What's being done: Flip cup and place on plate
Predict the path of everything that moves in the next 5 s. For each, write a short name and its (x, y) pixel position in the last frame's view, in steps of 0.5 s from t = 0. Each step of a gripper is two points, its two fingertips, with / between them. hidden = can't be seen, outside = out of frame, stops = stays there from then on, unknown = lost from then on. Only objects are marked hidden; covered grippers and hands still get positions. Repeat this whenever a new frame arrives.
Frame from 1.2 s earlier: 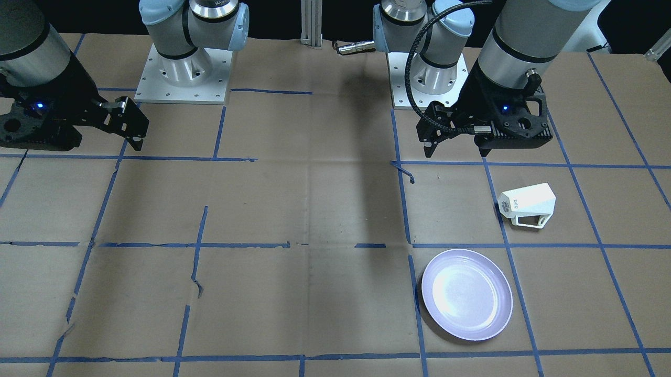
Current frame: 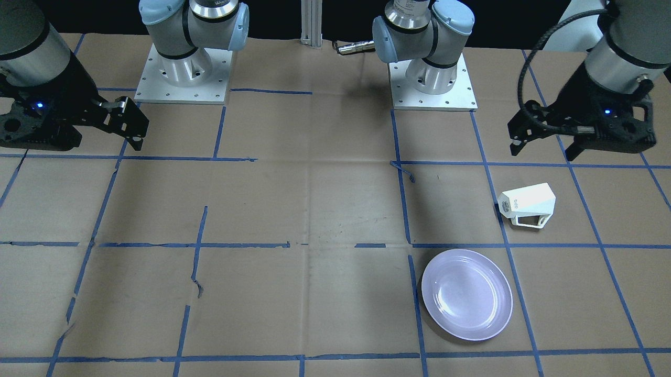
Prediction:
white angular cup with handle: (527, 203) (527, 203) (527, 203) (527, 203) (527, 203) (529, 203) (534, 204) (541, 207) (549, 212) (520, 238) (490, 264)
robot's left gripper: (570, 158)/(520, 153) (616, 158)/(572, 149) (610, 170)/(583, 161) (592, 192)/(576, 181) (565, 202)/(557, 188) (541, 201)/(540, 187) (536, 196)/(537, 192) (559, 196)/(559, 196) (548, 198)/(547, 198) (495, 238)/(493, 237) (468, 259)/(467, 258)

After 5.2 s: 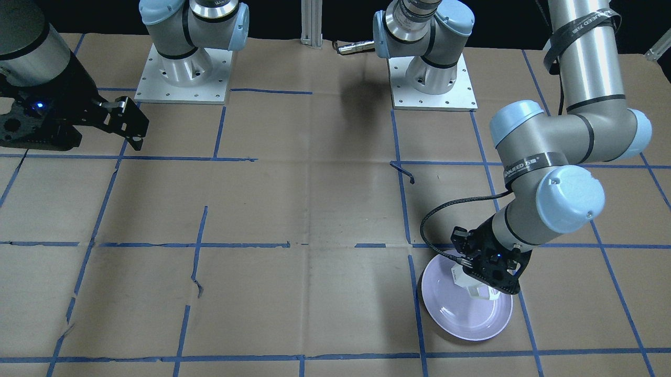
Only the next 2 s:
robot's left gripper: (464, 260)/(463, 259) (459, 263)/(456, 261) (466, 266)/(448, 257) (481, 263)/(441, 245) (475, 214)/(429, 201)

